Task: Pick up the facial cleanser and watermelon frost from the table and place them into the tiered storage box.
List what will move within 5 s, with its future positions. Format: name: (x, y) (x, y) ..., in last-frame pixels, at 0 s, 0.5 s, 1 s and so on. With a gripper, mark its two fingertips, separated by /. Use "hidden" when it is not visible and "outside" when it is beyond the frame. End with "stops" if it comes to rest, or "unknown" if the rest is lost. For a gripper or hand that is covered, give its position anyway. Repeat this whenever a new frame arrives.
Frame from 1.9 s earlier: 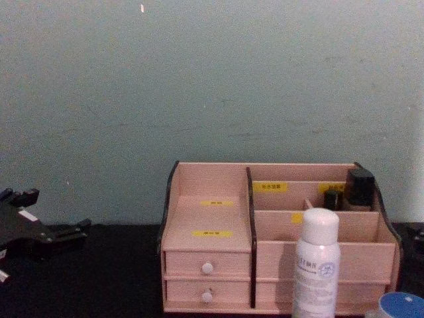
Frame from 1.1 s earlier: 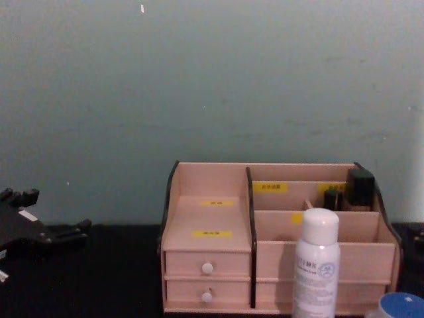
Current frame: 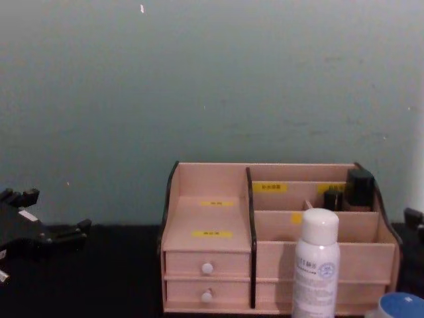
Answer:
robot's right gripper: (410, 216)/outside (373, 247)/(414, 206) (344, 281)/(380, 241) (325, 289)/(360, 251) (316, 281)/(351, 247) (306, 280)/(341, 247) (298, 280)/(332, 248) (296, 281)/(331, 251) (297, 281)/(331, 250) (300, 276)/(326, 253) (303, 274)/(323, 255)

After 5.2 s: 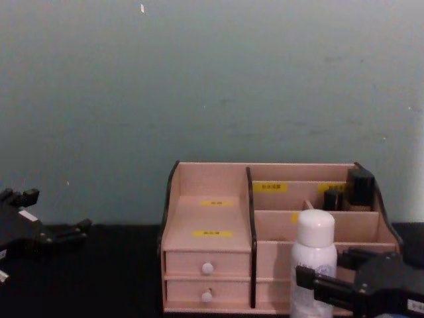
white spray bottle: (314, 270) (311, 237) (309, 205) (309, 164) (306, 139) (297, 144) (293, 155) (292, 168) (294, 173) (295, 179) (294, 181)
robot's right gripper: (303, 274)/(323, 255) (301, 271)/(321, 251) (300, 206)/(320, 191) (304, 140)/(326, 130) (296, 130)/(319, 121) (287, 138)/(309, 128) (282, 149)/(305, 139) (282, 163)/(303, 154) (283, 176)/(305, 167) (286, 180)/(307, 170) (285, 181)/(309, 170)

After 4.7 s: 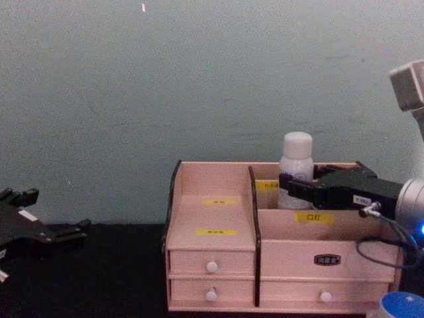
robot's right gripper: (286, 180)/(308, 170) (281, 182)/(313, 168) (279, 184)/(315, 167) (292, 168)/(330, 148) (346, 180)/(383, 156) (404, 244)/outside (410, 304)/outside outside outside outside outside

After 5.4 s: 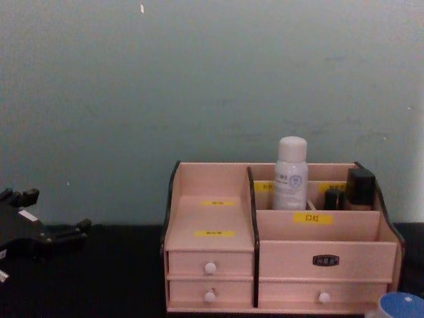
frosted jar with blue lid: (398, 309) (398, 309) (398, 309) (398, 309) (397, 309) (397, 309) (376, 302) (339, 290) (281, 255) (244, 227) (224, 207)
robot's right gripper: outside outside outside outside/(423, 304) outside/(421, 305) outside/(422, 306) outside/(410, 295) (342, 286)/(357, 260) (276, 247)/(294, 224) (239, 221)/(259, 202) (218, 199)/(240, 183)

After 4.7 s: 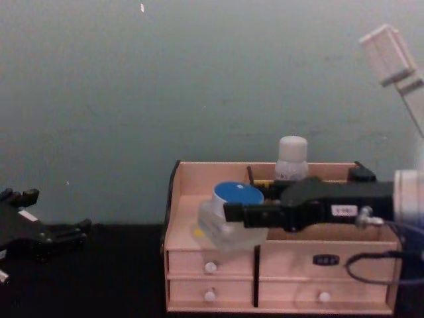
frosted jar with blue lid: (234, 216) (220, 203) (219, 198) (220, 202) (219, 205) (218, 207) (218, 207) (208, 205) stops
robot's right gripper: (229, 211)/(250, 193) (211, 193)/(234, 178) (211, 188)/(235, 176) (211, 195)/(235, 183) (209, 200)/(232, 189) (209, 201)/(232, 190) (208, 202)/(233, 190) (205, 205)/(238, 189) (206, 198)/(240, 182) (212, 180)/(247, 164) (279, 207)/(309, 184)

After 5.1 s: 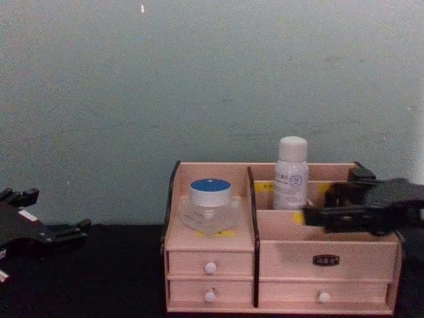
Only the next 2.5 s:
robot's right gripper: (308, 215)/(338, 190) outside outside outside stops

